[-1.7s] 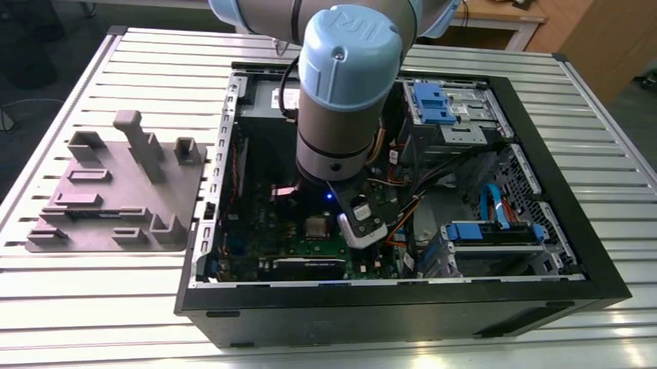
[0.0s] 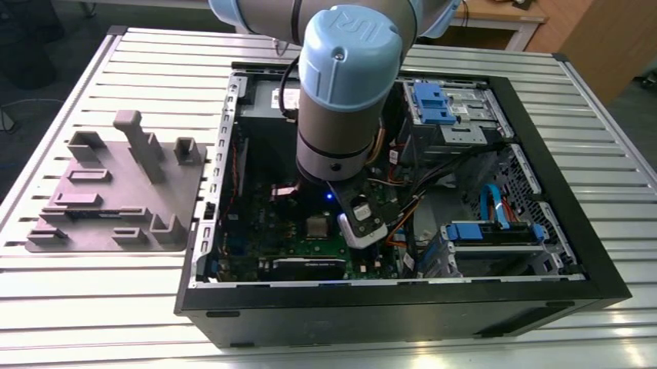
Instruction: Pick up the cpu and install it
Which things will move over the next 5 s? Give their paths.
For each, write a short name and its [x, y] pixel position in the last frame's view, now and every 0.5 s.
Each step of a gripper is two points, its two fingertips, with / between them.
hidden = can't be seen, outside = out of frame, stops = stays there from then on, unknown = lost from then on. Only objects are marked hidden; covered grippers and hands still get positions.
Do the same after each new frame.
gripper: [335, 233]/[309, 233] [337, 232]/[307, 232] [338, 231]/[307, 231] [333, 228]/[312, 228] [325, 227]/[320, 227] [322, 227]/[322, 227] [322, 227]/[322, 227] [322, 227]/[322, 227] [322, 227]/[322, 227] [323, 223]/[322, 223] [323, 217]/[323, 217]

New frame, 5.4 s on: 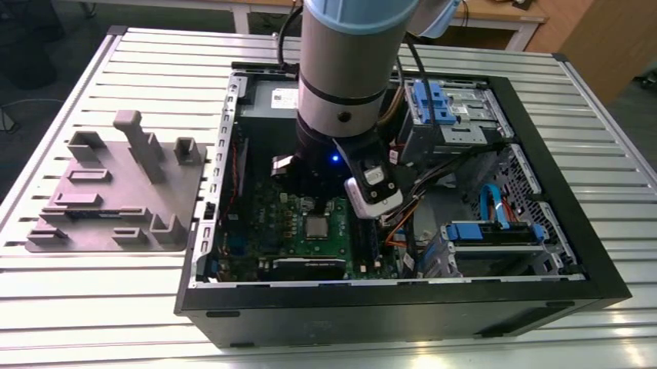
gripper: [324, 211]/[323, 211] [324, 211]/[323, 211] [324, 211]/[323, 211] [324, 211]/[323, 211] [323, 205]/[323, 205] [322, 206]/[322, 206] [322, 205]/[321, 205] [321, 197]/[320, 197] stops

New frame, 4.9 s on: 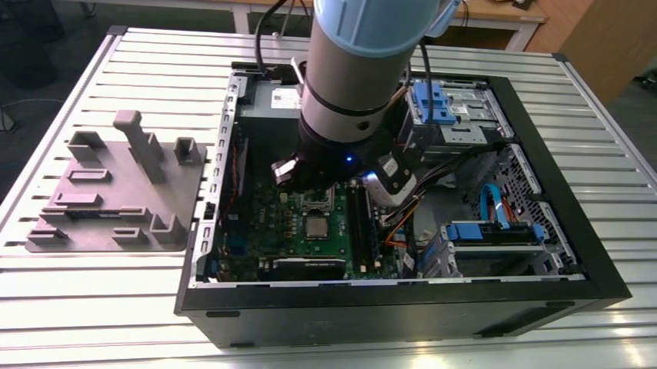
gripper: [320, 198]/[319, 198] [324, 198]/[323, 198] [324, 198]/[324, 198] [322, 199]/[322, 199] [321, 199]/[320, 200] [319, 201]/[319, 201] [318, 199]/[318, 200] [318, 189]/[317, 189] stops

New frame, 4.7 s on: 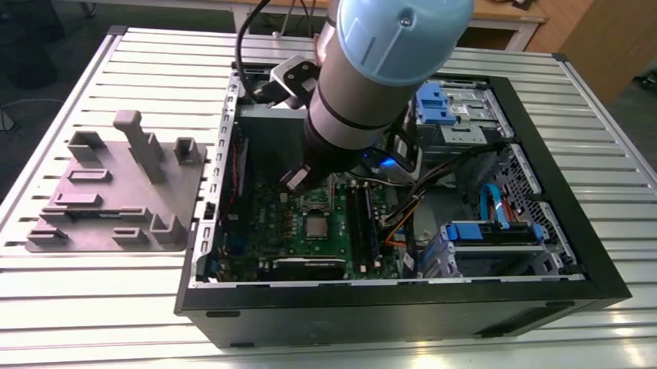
gripper: [316, 186]/[316, 186] [321, 187]/[321, 187] [329, 189]/[329, 189] [337, 189]/[337, 189] [342, 188]/[342, 189] [342, 189]/[341, 189] [342, 189]/[341, 189] [342, 189]/[341, 189] [344, 189]/[344, 189] [348, 187]/[348, 187] [350, 184]/[350, 184]

